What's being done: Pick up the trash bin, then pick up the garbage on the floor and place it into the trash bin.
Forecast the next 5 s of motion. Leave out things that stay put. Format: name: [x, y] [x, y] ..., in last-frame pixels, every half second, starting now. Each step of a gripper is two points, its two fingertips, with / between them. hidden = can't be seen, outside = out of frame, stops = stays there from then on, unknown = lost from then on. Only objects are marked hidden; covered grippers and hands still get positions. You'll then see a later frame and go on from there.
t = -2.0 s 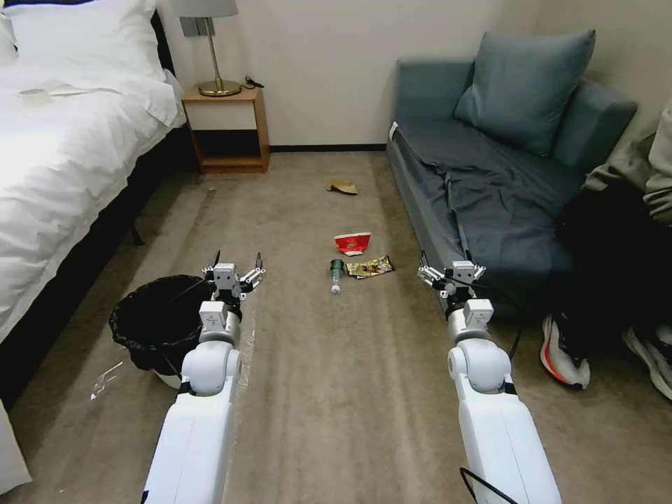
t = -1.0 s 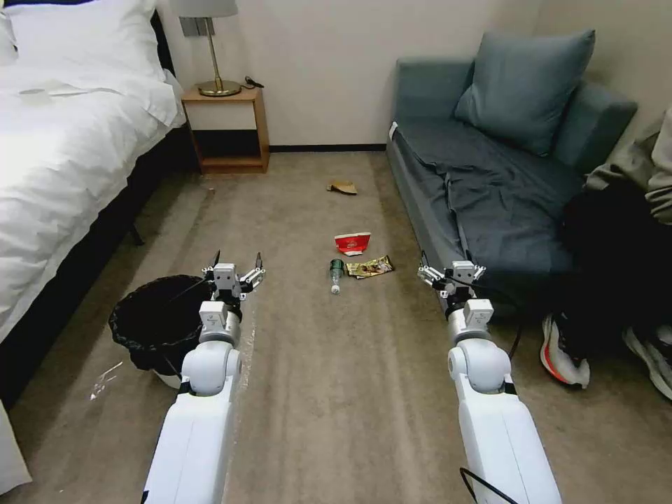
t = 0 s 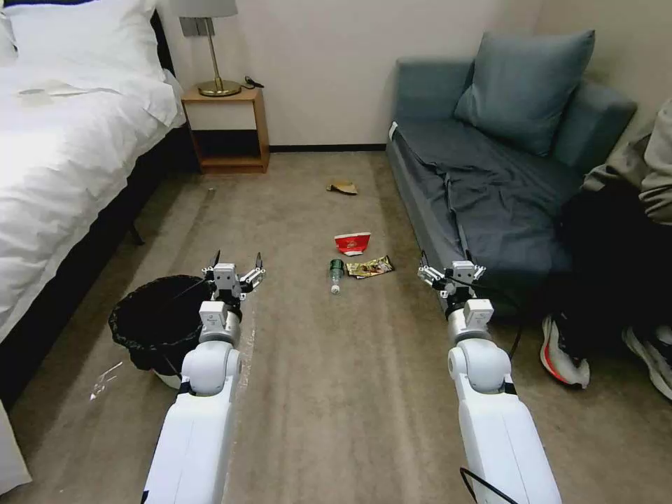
robot's left gripper: [218, 256]/[259, 257] [156, 241]/[207, 238] [84, 263]/[142, 248] [65, 289]/[119, 266] [46, 339]/[93, 304] [67, 374]/[104, 338] [79, 345]/[117, 313] [93, 349]/[125, 321] [122, 346]/[136, 334] [125, 346]/[127, 344] [118, 347]/[120, 346]
robot's right gripper: [466, 252]/[423, 253] [503, 243]/[451, 242] [502, 238]/[448, 240] [504, 241]/[448, 244] [515, 241]/[456, 246] [518, 251]/[457, 257] [506, 259]/[448, 267] [499, 261]/[441, 270] [497, 266]/[439, 276] [498, 264]/[440, 272] [504, 259]/[446, 264]

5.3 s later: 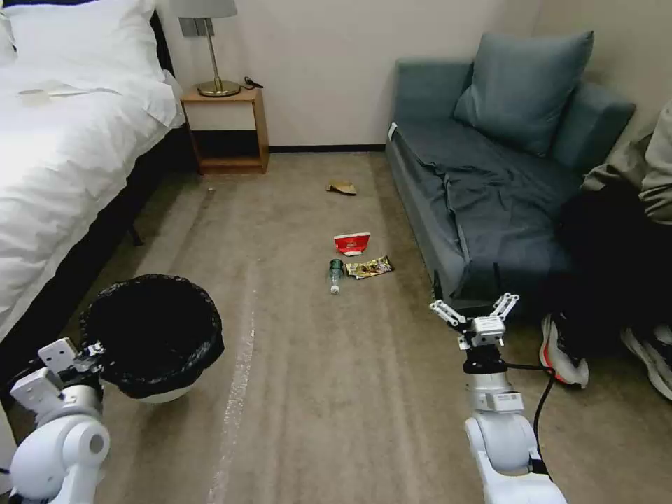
white trash bin with black liner: [152, 337] [153, 334] [155, 331] [156, 328] [156, 327] [156, 326] [156, 328] [156, 328] [156, 331] [160, 339] [172, 341]
gold snack wrapper: [370, 268] [370, 269] [370, 270] [370, 275] [373, 294] [376, 313] [379, 332] [381, 352] [384, 378] [384, 383] [384, 386]
clear plastic bottle with green label: [336, 274] [336, 275] [335, 276] [335, 281] [337, 302] [338, 323] [338, 344] [338, 365] [338, 395] [338, 400] [338, 403]
crushed red and white paper cup: [352, 244] [352, 245] [352, 246] [352, 250] [354, 266] [356, 283] [358, 299] [359, 316] [360, 338] [360, 342] [360, 344]
robot's left gripper: [93, 341]/[96, 340] [95, 329]/[98, 327] [99, 331]/[102, 330] [94, 329]/[96, 328] [95, 327]/[98, 326] [96, 326]/[99, 325] [93, 329]/[96, 327] [94, 328]/[97, 327] [96, 330]/[99, 329] [105, 341]/[107, 340] [114, 340]/[117, 339]
robot's right gripper: [494, 265]/[437, 272] [508, 276]/[450, 278] [492, 279]/[438, 281] [483, 280]/[433, 282] [481, 279]/[432, 282] [482, 280]/[433, 283] [480, 283]/[431, 286] [478, 283]/[429, 287] [473, 283]/[425, 288] [444, 293]/[398, 304] [415, 289]/[378, 308]

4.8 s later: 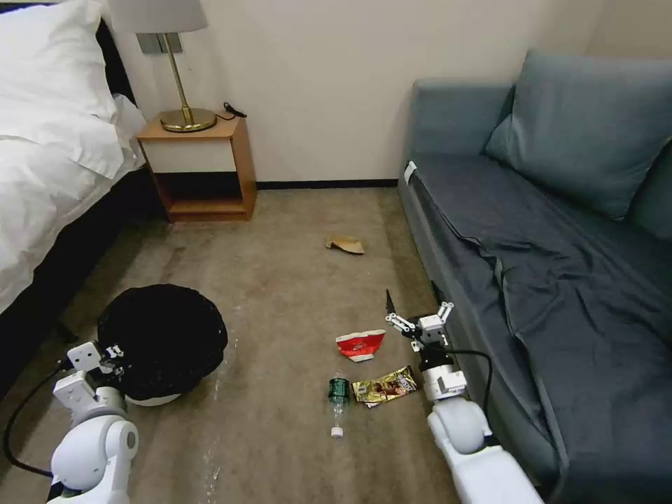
white trash bin with black liner: [163, 344] [185, 337] [182, 328] [186, 328] [185, 329] [185, 329] [185, 328] [187, 328] [192, 329] [196, 327] [199, 327]
gold snack wrapper: [384, 386] [384, 386] [390, 388] [386, 387] [385, 387] [386, 387] [389, 388] [390, 362] [355, 291] [276, 258] [205, 292]
robot's left gripper: [105, 342]/[108, 341] [129, 328]/[132, 327] [127, 317]/[129, 316] [132, 320]/[135, 319] [130, 321]/[132, 320] [128, 318]/[131, 317] [129, 317]/[131, 316] [129, 320]/[131, 319] [136, 323]/[138, 322] [145, 316]/[147, 316] [145, 319]/[148, 318]
robot's right gripper: [433, 284]/[389, 293] [409, 309]/[387, 341] [387, 359]/[380, 396] [381, 363]/[375, 399] [378, 371]/[371, 405] [377, 378]/[370, 401] [377, 383]/[376, 386] [375, 380]/[375, 380] [363, 278]/[362, 278] [226, 237]/[226, 237] [187, 288]/[187, 288]

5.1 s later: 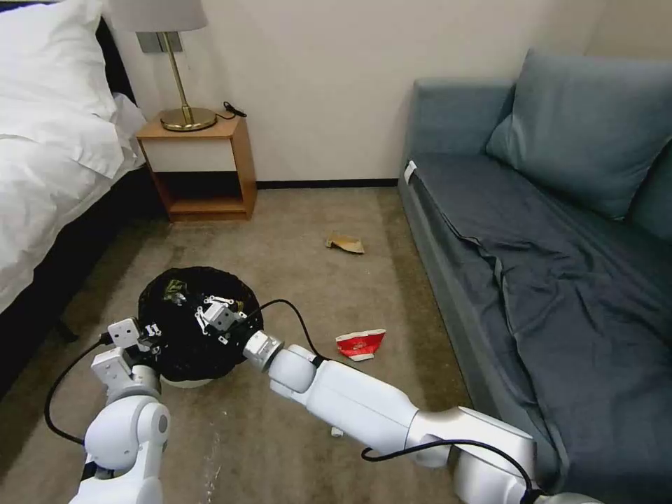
white trash bin with black liner: [200, 327] [201, 329] [196, 327] [196, 329] [194, 333] [190, 338] [193, 334] [189, 336] [192, 334] [193, 334] [199, 331]
gold snack wrapper: [191, 299] [192, 345] hidden hidden hidden hidden hidden hidden hidden hidden hidden
clear plastic bottle with green label: [338, 403] [338, 403] [338, 403] [338, 403] [338, 403] [338, 403] [339, 404] [343, 406] [348, 407] [352, 403] [332, 346]
robot's left gripper: [146, 319]/[148, 319] [146, 322]/[148, 321] [141, 320]/[144, 319] [140, 322]/[143, 321] [143, 329]/[145, 328] [135, 334]/[137, 333] [139, 328]/[142, 327] [134, 331]/[137, 330] [137, 328]/[140, 327] [138, 328]/[141, 327] [144, 327]/[147, 326]
robot's right gripper: [186, 293]/[185, 294] [190, 285]/[170, 308] [259, 213]/[223, 241] [329, 257]/[292, 270] [338, 362]/[300, 370] [343, 373]/[308, 382] [355, 375]/[322, 382] [363, 388]/[331, 394] [356, 384]/[335, 388] [351, 380]/[343, 382] [335, 322]/[327, 324]

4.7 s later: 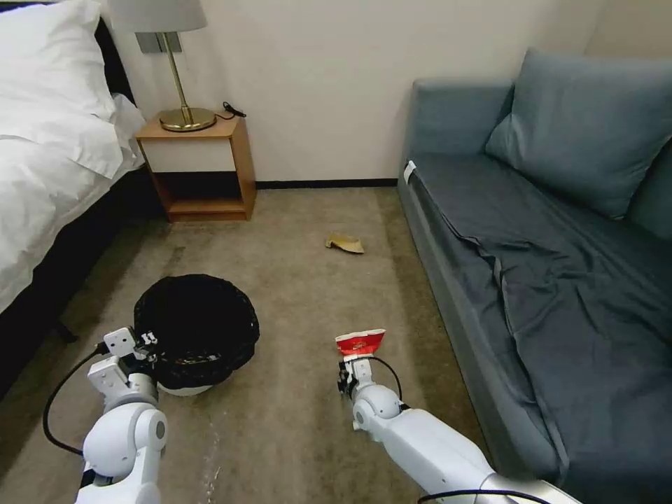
white trash bin with black liner: [196, 334] [201, 330] [208, 330] [209, 328] [210, 327] [210, 327] [207, 327] [201, 327] [199, 330] [199, 333] [198, 336]
clear plastic bottle with green label: [352, 397] [318, 313] [240, 227] [236, 255] [232, 283] [221, 327] [218, 344] [219, 343] [219, 345] [218, 349] [217, 351]
robot's left gripper: [142, 328]/[144, 327] [146, 324]/[149, 323] [156, 322]/[158, 321] [156, 320]/[159, 319] [160, 321]/[162, 321] [158, 321]/[160, 320] [156, 320]/[158, 319] [148, 320]/[150, 319] [148, 321]/[151, 320] [145, 330]/[147, 329] [141, 330]/[143, 329]
robot's right gripper: [350, 373]/[341, 375] [317, 286]/[308, 288] [237, 194]/[225, 197] [233, 244]/[223, 249] [223, 261]/[213, 266] [225, 263]/[201, 276] [233, 245]/[192, 267] [302, 225]/[270, 247] [324, 267]/[308, 299] [357, 312]/[353, 345] [365, 323]/[363, 355]

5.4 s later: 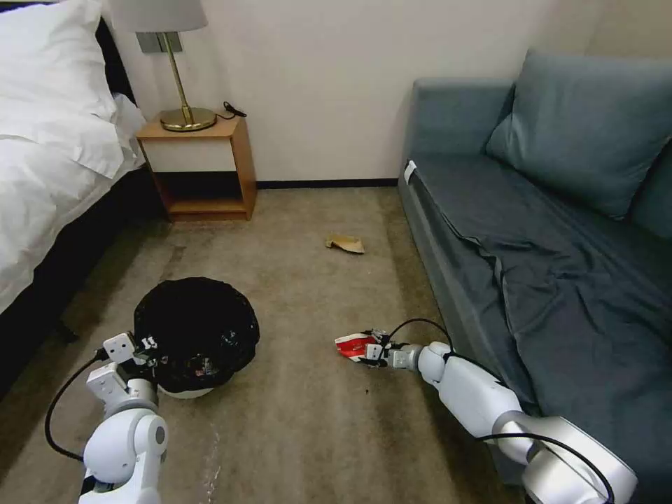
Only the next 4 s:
white trash bin with black liner: [196, 337] [197, 334] [199, 332] [201, 332] [206, 333] [207, 331] [207, 329] [206, 328] [209, 320]
clear plastic bottle with green label: [217, 351] [218, 348] [220, 346] [223, 345] [226, 346] [226, 346] [225, 345] [226, 341] [232, 333]
crushed red and white paper cup: [358, 345] [358, 346] [349, 326] [308, 275] [230, 233] [206, 255] [199, 289] [209, 342] [215, 348]
robot's left gripper: [142, 333]/[145, 332] [144, 329]/[146, 328] [147, 329]/[150, 328] [149, 327]/[151, 326] [153, 327]/[155, 326] [154, 328]/[156, 327] [154, 325]/[156, 324] [153, 324]/[156, 323] [157, 314]/[159, 313]
robot's right gripper: [363, 334]/[361, 359] [360, 345]/[359, 351] [353, 342]/[353, 342] [319, 278]/[319, 278] [234, 244]/[233, 244] [180, 266]/[180, 266] [200, 302]/[199, 303] [218, 288]/[199, 310] [347, 219]/[304, 228]

